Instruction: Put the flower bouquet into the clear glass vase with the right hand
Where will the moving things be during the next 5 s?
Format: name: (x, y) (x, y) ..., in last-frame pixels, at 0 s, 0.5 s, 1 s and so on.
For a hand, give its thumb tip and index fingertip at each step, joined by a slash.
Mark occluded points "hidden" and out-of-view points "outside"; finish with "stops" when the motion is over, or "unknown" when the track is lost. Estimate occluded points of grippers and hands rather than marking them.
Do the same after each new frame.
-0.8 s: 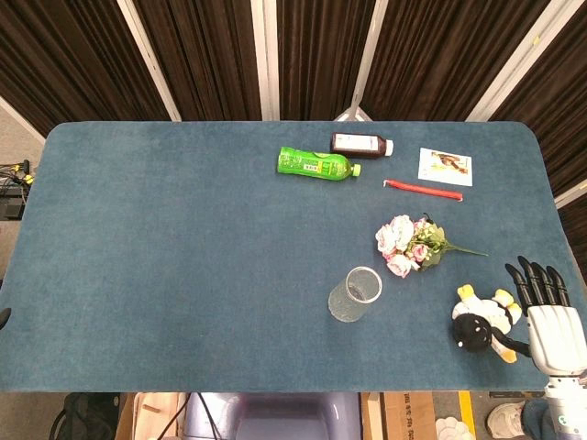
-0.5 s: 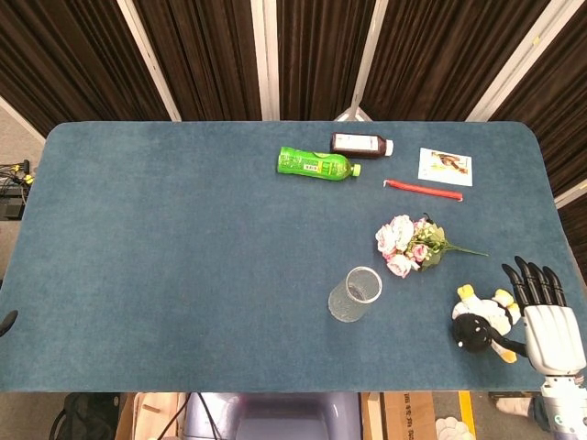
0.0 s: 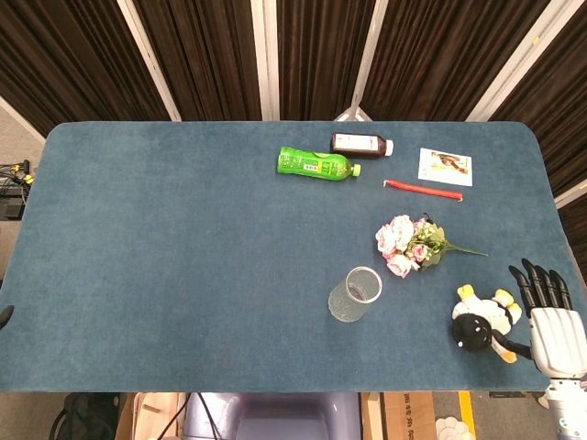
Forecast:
pink and white flower bouquet: (415, 245) (415, 245) (415, 245) (415, 245) (415, 245) (413, 244) (413, 236) (418, 192) (435, 173) (422, 177) (393, 189)
right robot hand: (493, 331)/(510, 267) (480, 332)/(489, 258) (455, 300)/(454, 234) (430, 274)/(422, 215) (412, 270)/(407, 217) (411, 263)/(404, 219) (409, 248)/(410, 214) (417, 212)/(425, 178) (430, 202)/(438, 172) (414, 209)/(423, 179) (389, 219)/(398, 192)

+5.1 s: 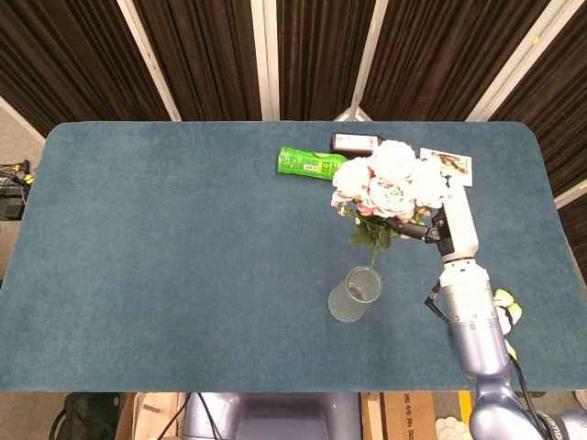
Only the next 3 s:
pink and white flower bouquet: (387, 192) (384, 198) (389, 226) (381, 259) (377, 278) (377, 291) (379, 292)
right robot hand: (383, 221)/(393, 194) (381, 224)/(389, 199) (382, 248)/(388, 225) (384, 284)/(389, 229) (398, 298)/(402, 221) (440, 298)/(456, 210) (490, 283)/(525, 201)

